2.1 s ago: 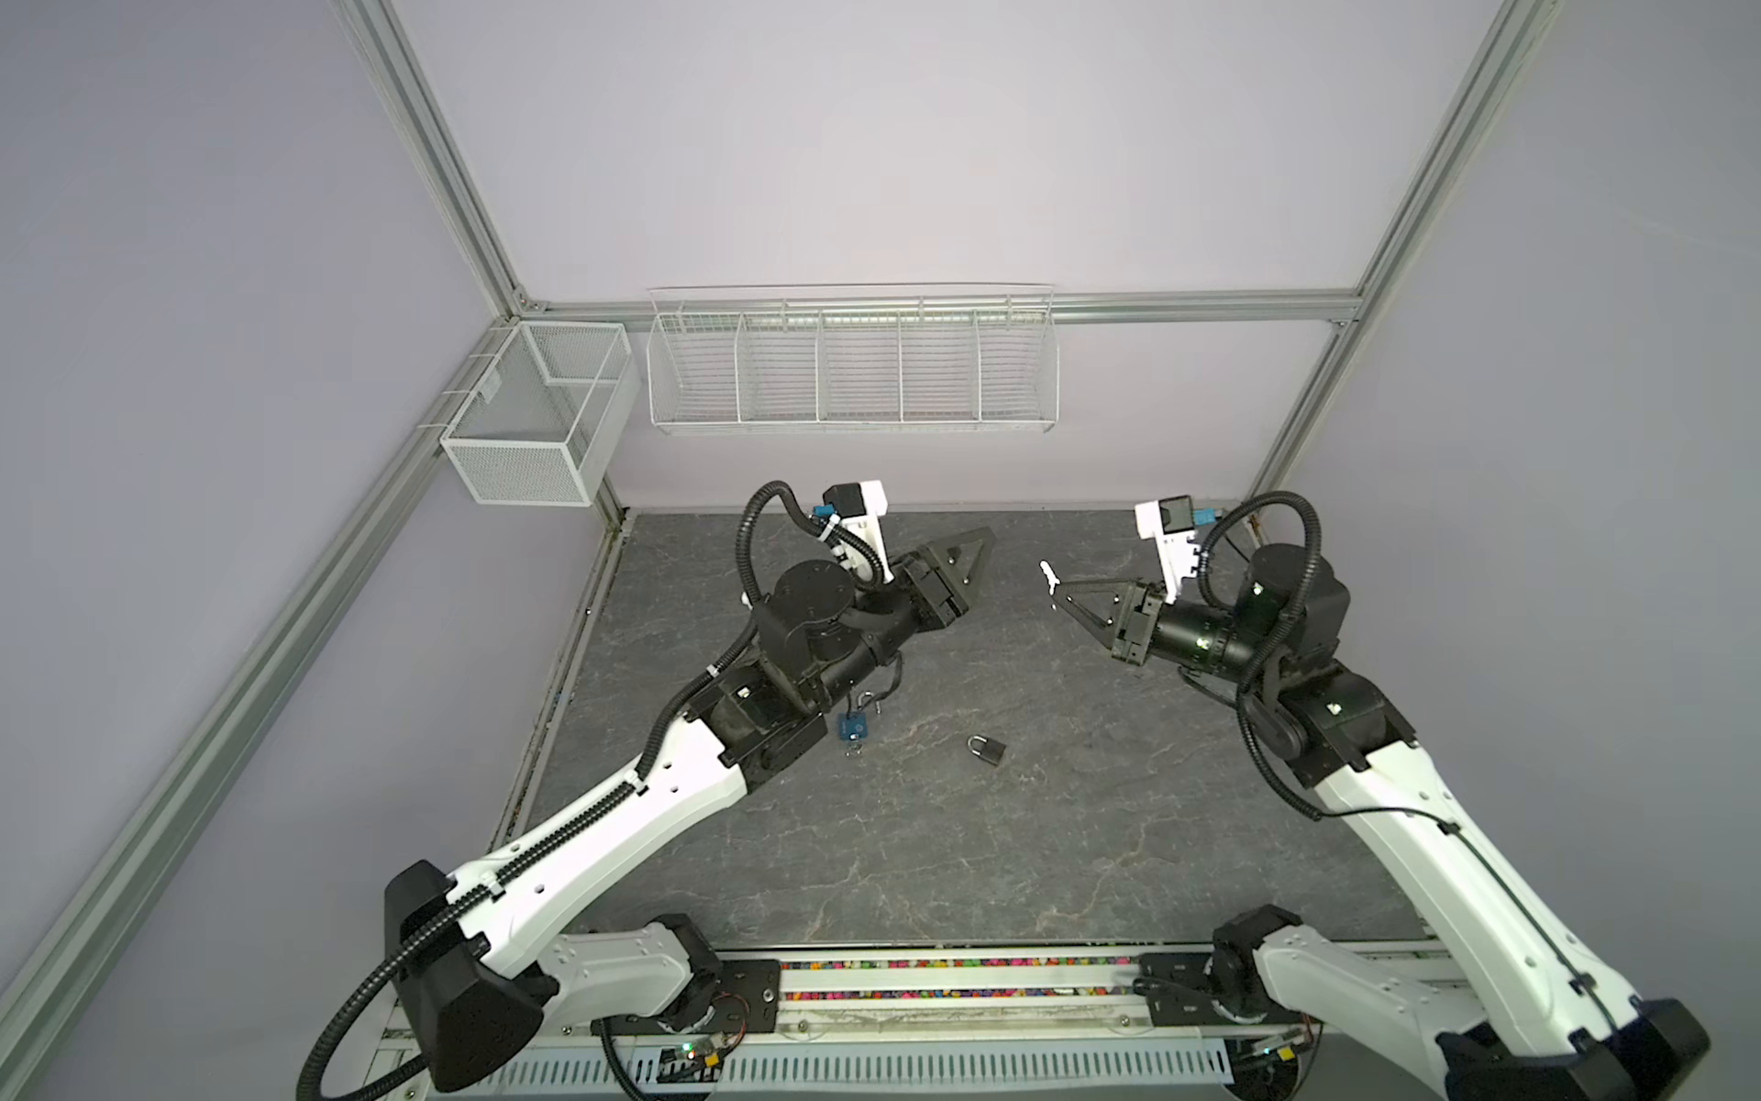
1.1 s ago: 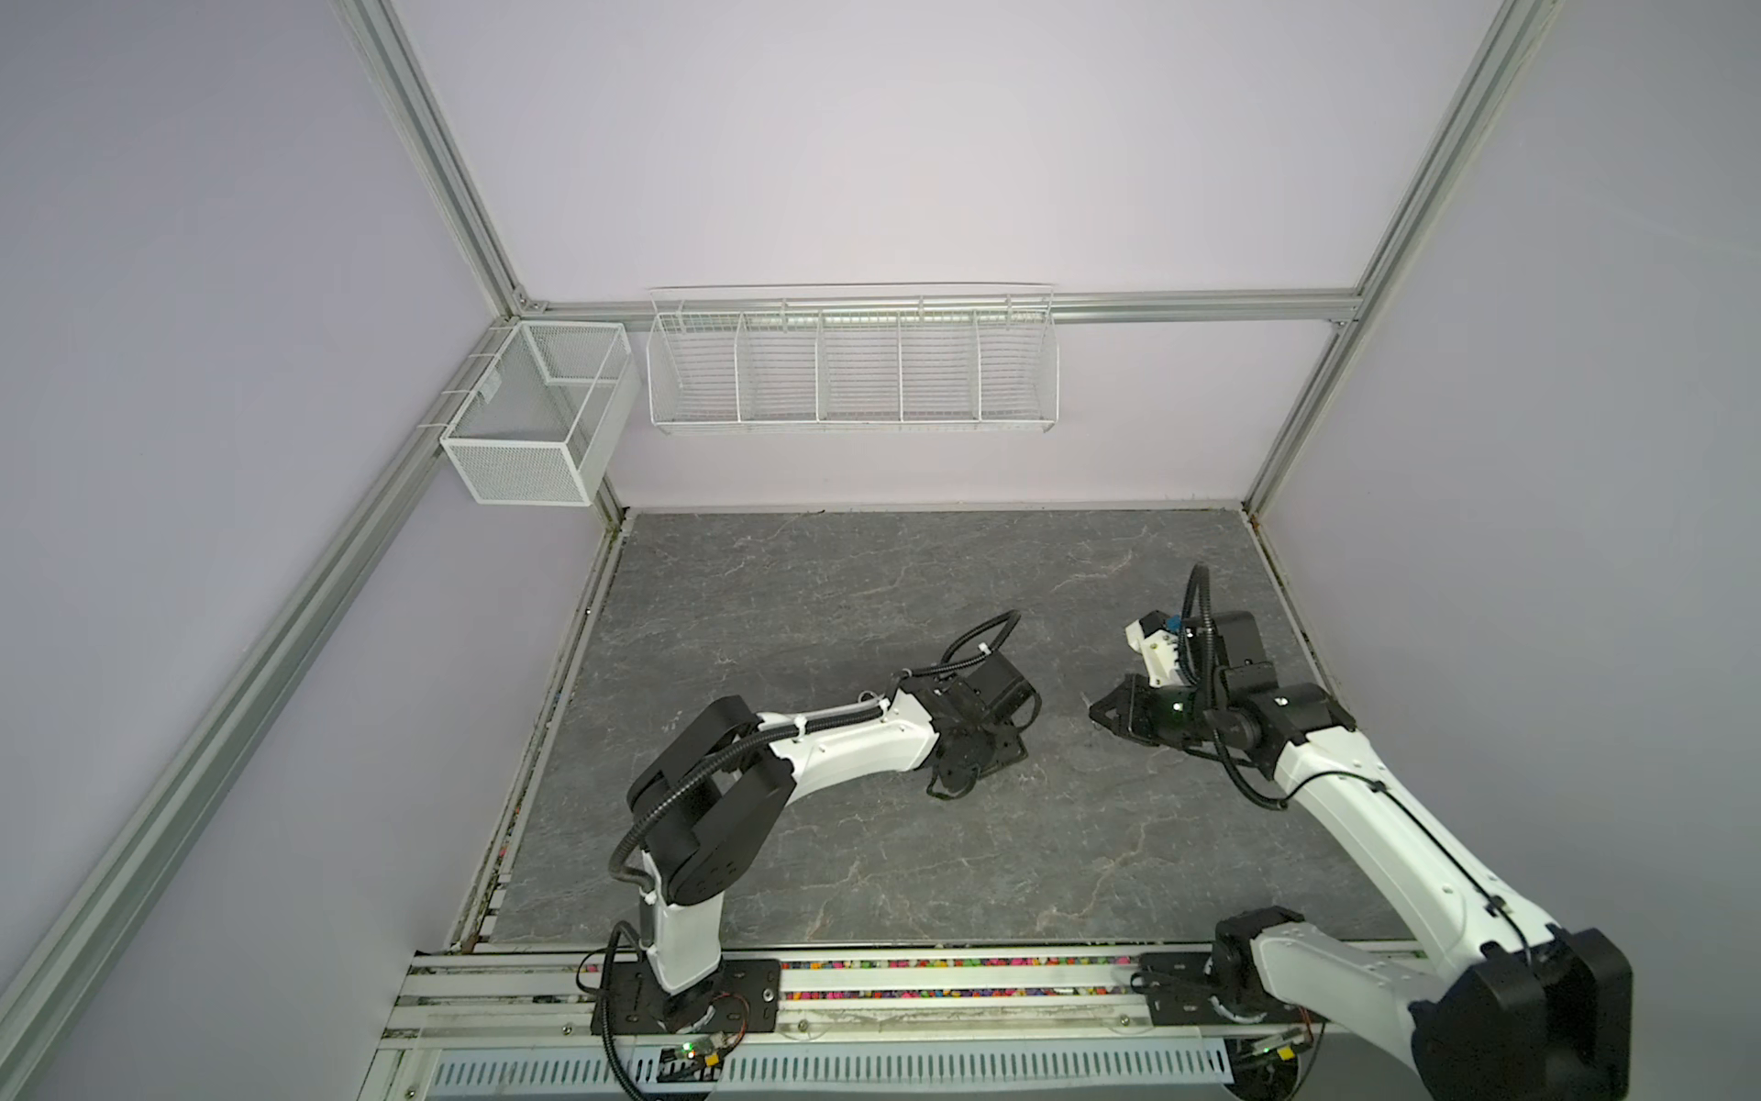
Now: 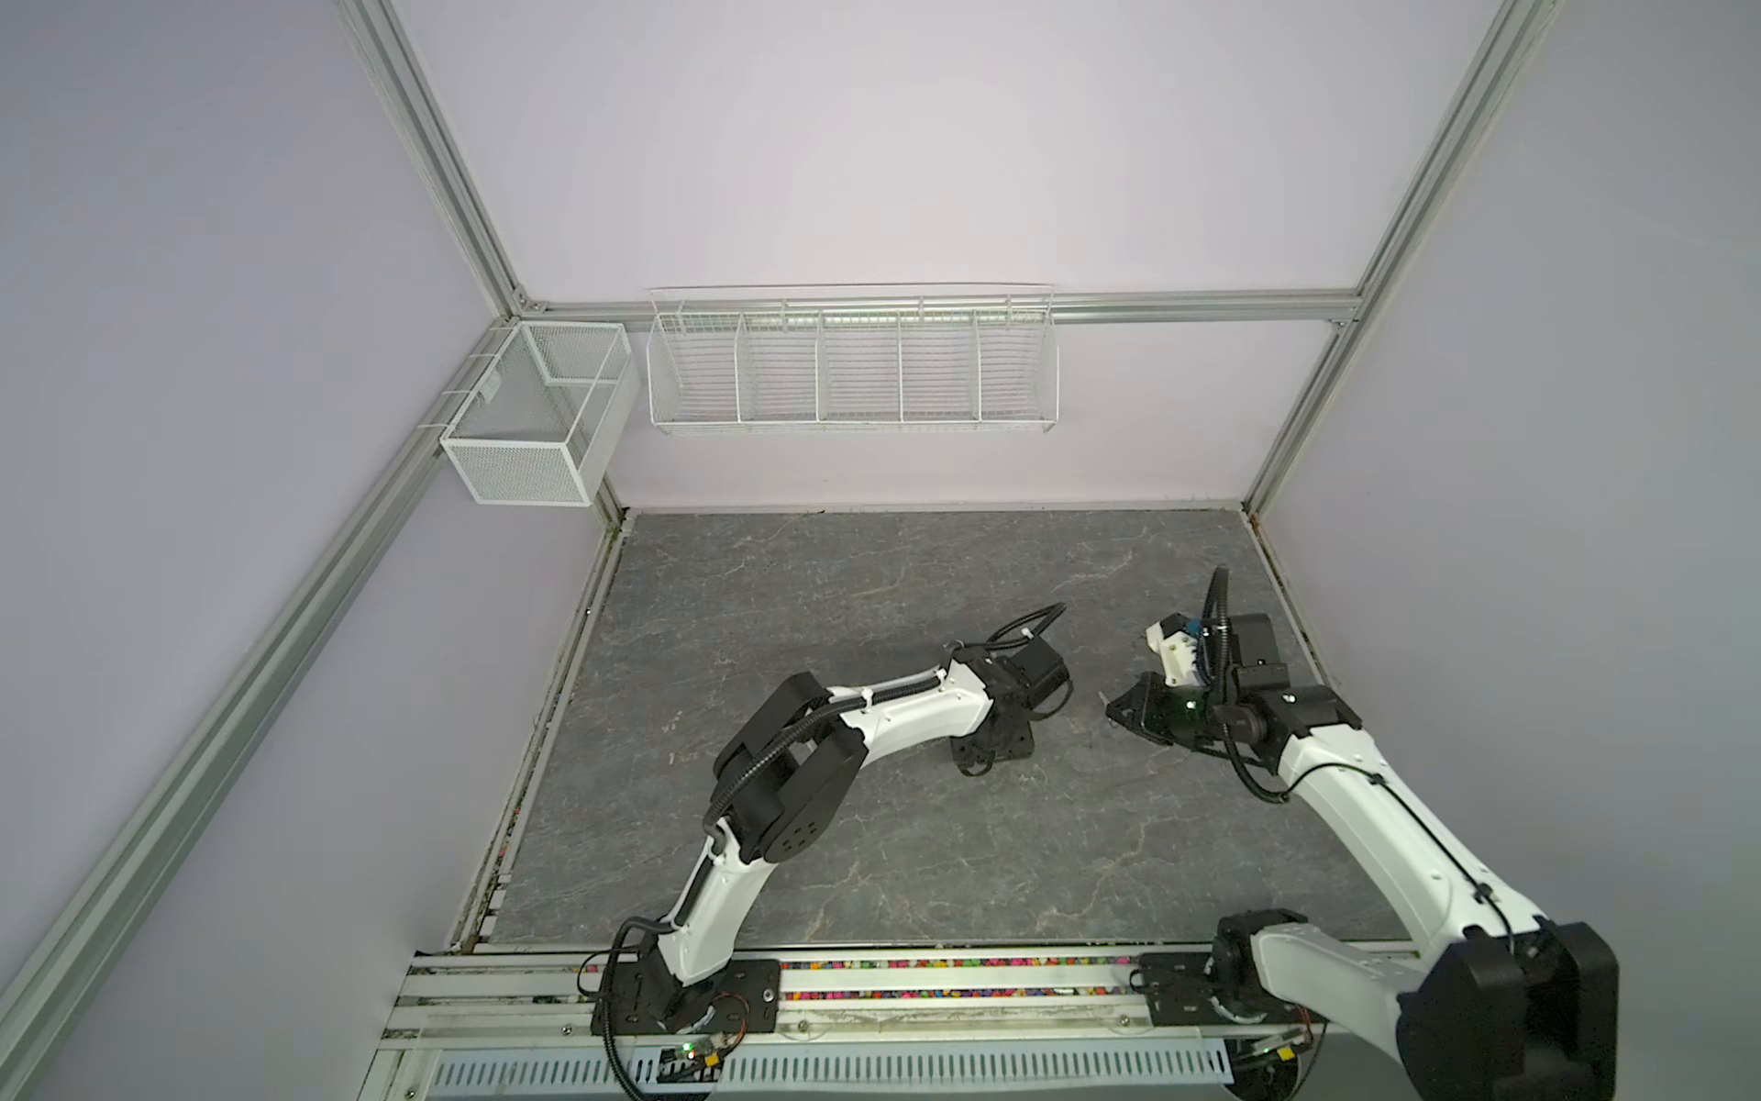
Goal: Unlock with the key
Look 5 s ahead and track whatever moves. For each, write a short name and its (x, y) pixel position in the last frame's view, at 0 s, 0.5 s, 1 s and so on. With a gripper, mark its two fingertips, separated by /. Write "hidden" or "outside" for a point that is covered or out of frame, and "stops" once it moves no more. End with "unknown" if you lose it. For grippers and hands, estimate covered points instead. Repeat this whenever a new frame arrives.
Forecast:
small silver key: (1103, 699) (1103, 699) (1101, 701) (1098, 702) (1069, 689) (1038, 666) (1009, 643) stops
robot's left gripper: (975, 755)/(1012, 749) (976, 753)/(1007, 751) (976, 752)/(1001, 750) (976, 746)/(996, 744) (962, 632)/(982, 624) (964, 625)/(979, 611) stops
robot's right gripper: (1107, 711)/(1109, 712) (1106, 713)/(1108, 713) (1105, 714)/(1107, 715) (1105, 713)/(1107, 714) (1074, 702)/(1076, 702) (1022, 668)/(1025, 667) (1011, 654)/(1013, 654) stops

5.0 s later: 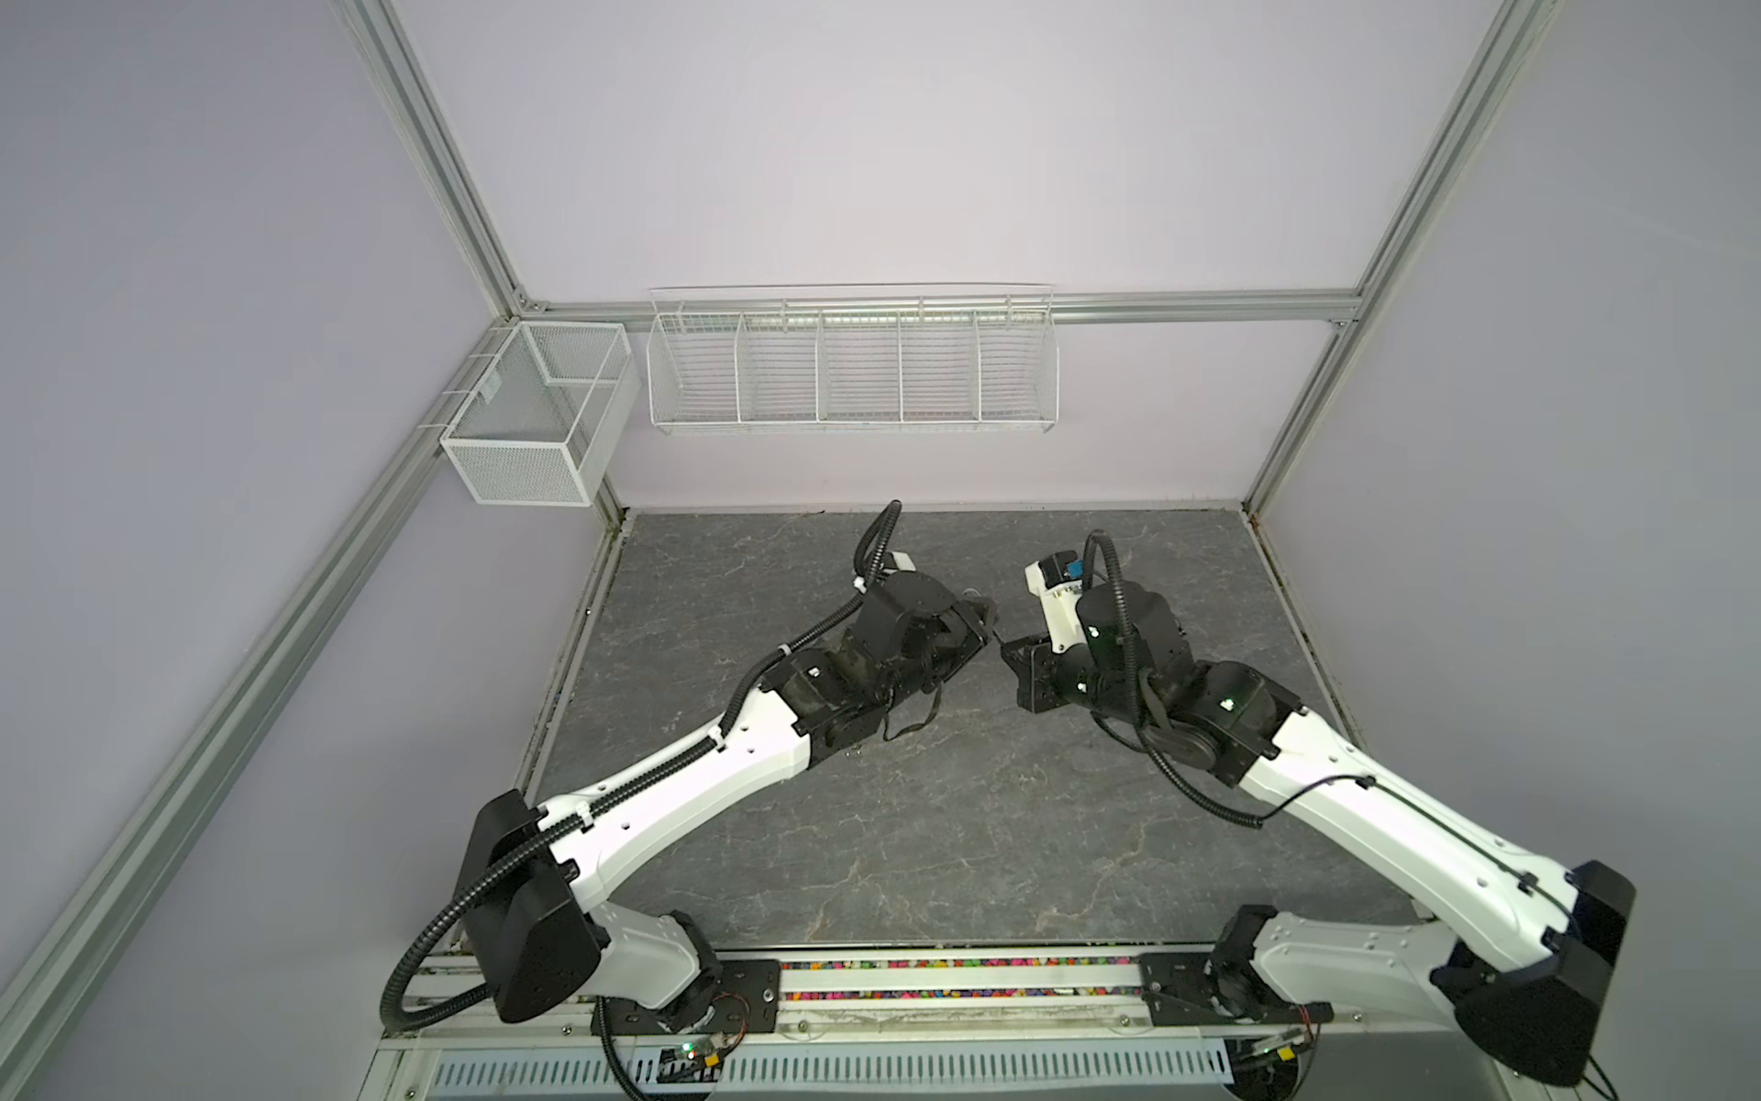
black padlock: (985, 606) (985, 603) (985, 603) (961, 627) (941, 646) stops
small silver key: (996, 639) (999, 633) (1001, 633) (979, 653) (960, 667) (958, 660) stops
robot's left gripper: (978, 622)/(991, 608) (978, 619)/(992, 605) (980, 620)/(994, 606) (943, 641)/(952, 624) stops
robot's right gripper: (1003, 650)/(1005, 649) (1003, 647)/(1006, 646) (1006, 646)/(1009, 646) (1004, 646)/(1007, 646) (962, 679)/(965, 678) stops

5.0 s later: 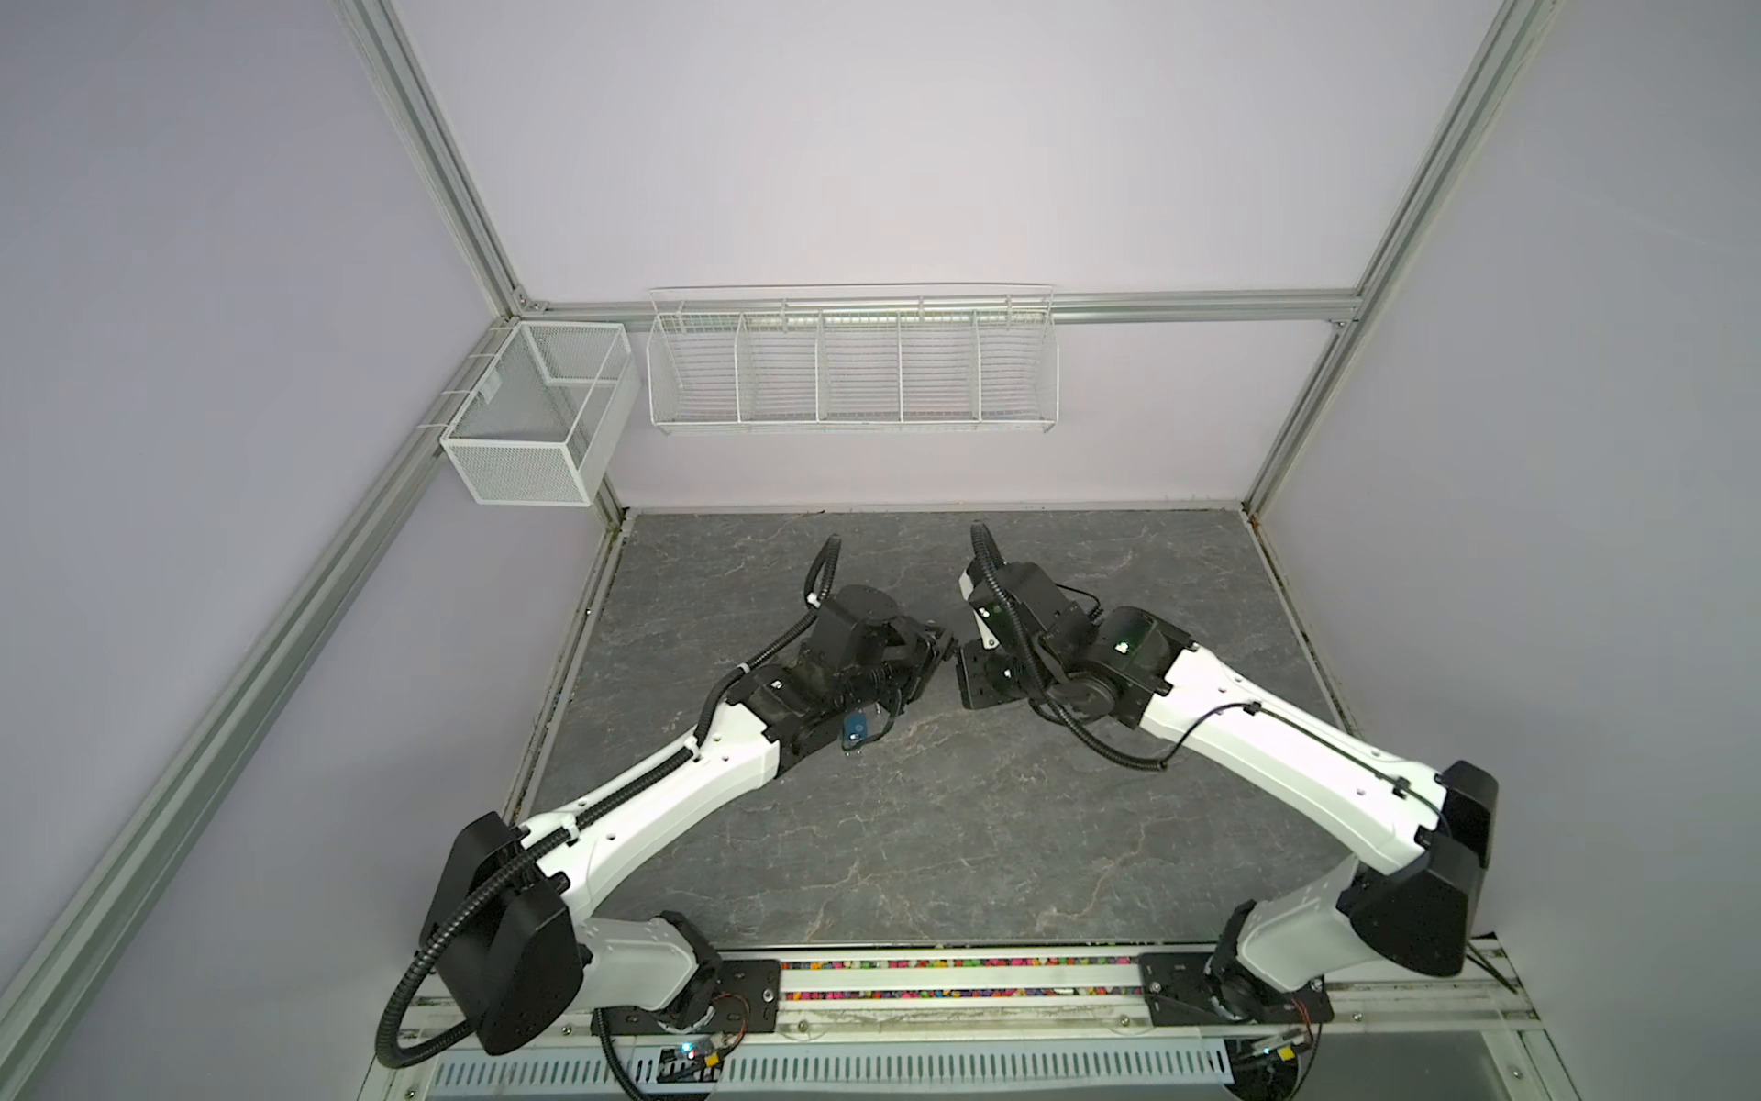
black padlock: (944, 639) (944, 635) (947, 634) (956, 637) (959, 637) (957, 637) (957, 638) (958, 635) (960, 629) (964, 609) (971, 598)
small silver key: (952, 652) (952, 647) (955, 645) (966, 648) (971, 653) (971, 655) (971, 655) (971, 651) (971, 646) (979, 628) (985, 618)
robot's left gripper: (941, 652)/(950, 634) (944, 646)/(953, 628) (946, 645)/(955, 627) (956, 652)/(967, 635) (956, 653)/(967, 636) (957, 652)/(967, 636) (957, 653)/(966, 636) (955, 656)/(964, 639) (957, 647)/(966, 630) (974, 628)/(982, 613) (978, 615)/(986, 601)
robot's right gripper: (964, 667)/(967, 667) (965, 661)/(968, 661) (965, 662)/(968, 661) (975, 668)/(978, 667) (975, 671)/(978, 671) (975, 673)/(977, 672) (978, 667)/(981, 666) (966, 662)/(969, 661) (970, 651)/(972, 651) (986, 633)/(988, 633) (991, 622)/(992, 622)

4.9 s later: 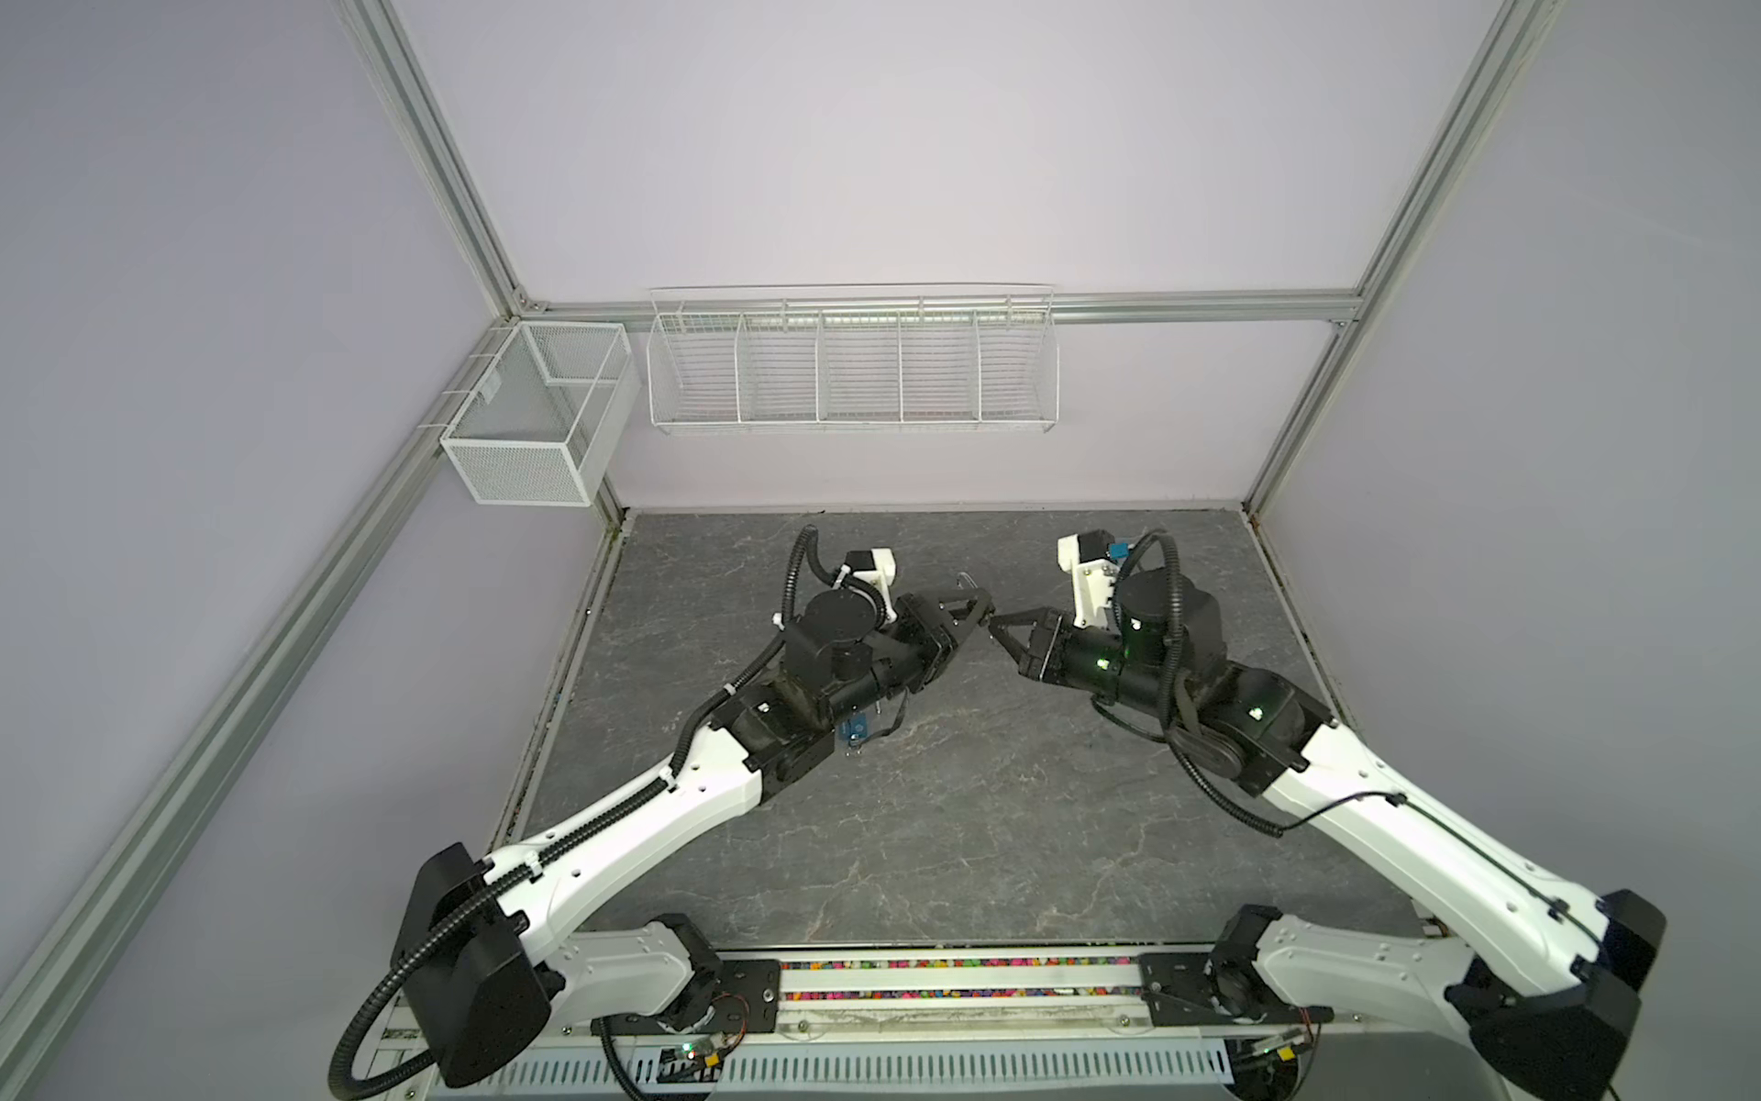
black padlock: (971, 597) (966, 603) (947, 592) (952, 608) (957, 625) (959, 623) (960, 628) (970, 634) (972, 635) (963, 630) (960, 626)
robot's left gripper: (979, 615)/(987, 601) (970, 618)/(981, 607) (945, 603)/(961, 600) (945, 626)/(964, 635) (956, 616)/(976, 626) (956, 620)/(977, 629) (948, 622)/(968, 632) (956, 633)/(976, 644) (954, 631)/(974, 643) (943, 622)/(964, 631) (942, 625)/(963, 634)
robot's right gripper: (991, 622)/(993, 622) (993, 613)/(1005, 614) (1010, 599)/(1052, 596) (975, 617)/(1046, 603) (958, 612)/(1032, 598) (957, 596)/(1034, 583) (969, 581)/(1049, 571) (971, 594)/(1045, 575) (989, 612)/(1062, 591) (993, 620)/(1066, 595) (973, 626)/(1043, 599)

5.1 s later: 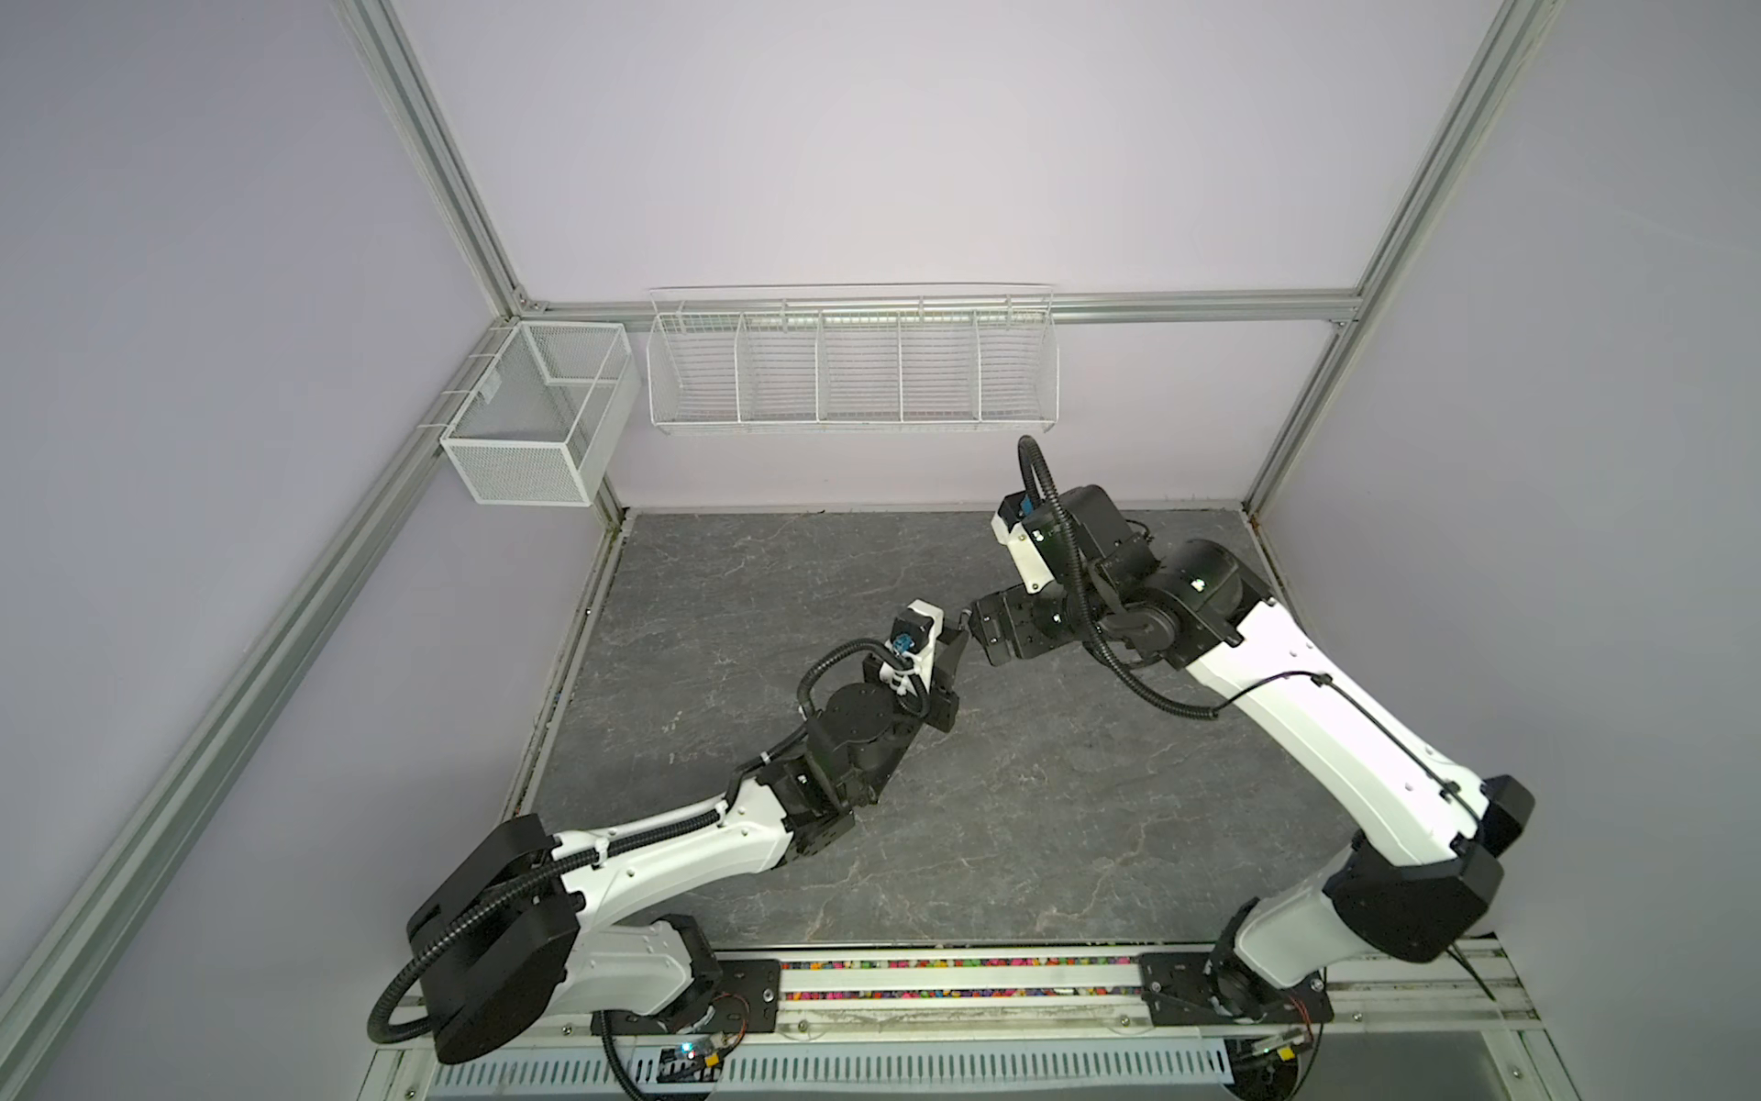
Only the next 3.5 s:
black padlock: (960, 625) (960, 622) (957, 636) hidden hidden hidden hidden (955, 765)
robot's left gripper: (941, 624)/(962, 633) (939, 623)/(961, 632) (935, 645)/(956, 650) (957, 746)/(977, 747) (949, 767)/(968, 768) (944, 768)/(965, 769) (921, 745)/(979, 747) (676, 642)/(748, 611)
robot's right gripper: (973, 625)/(1044, 599) (978, 622)/(1049, 596) (1029, 661)/(1091, 647) (1039, 704)/(1095, 705) (1047, 691)/(1103, 697) (1050, 690)/(1106, 696) (1068, 676)/(1127, 683) (1212, 652)/(1281, 675)

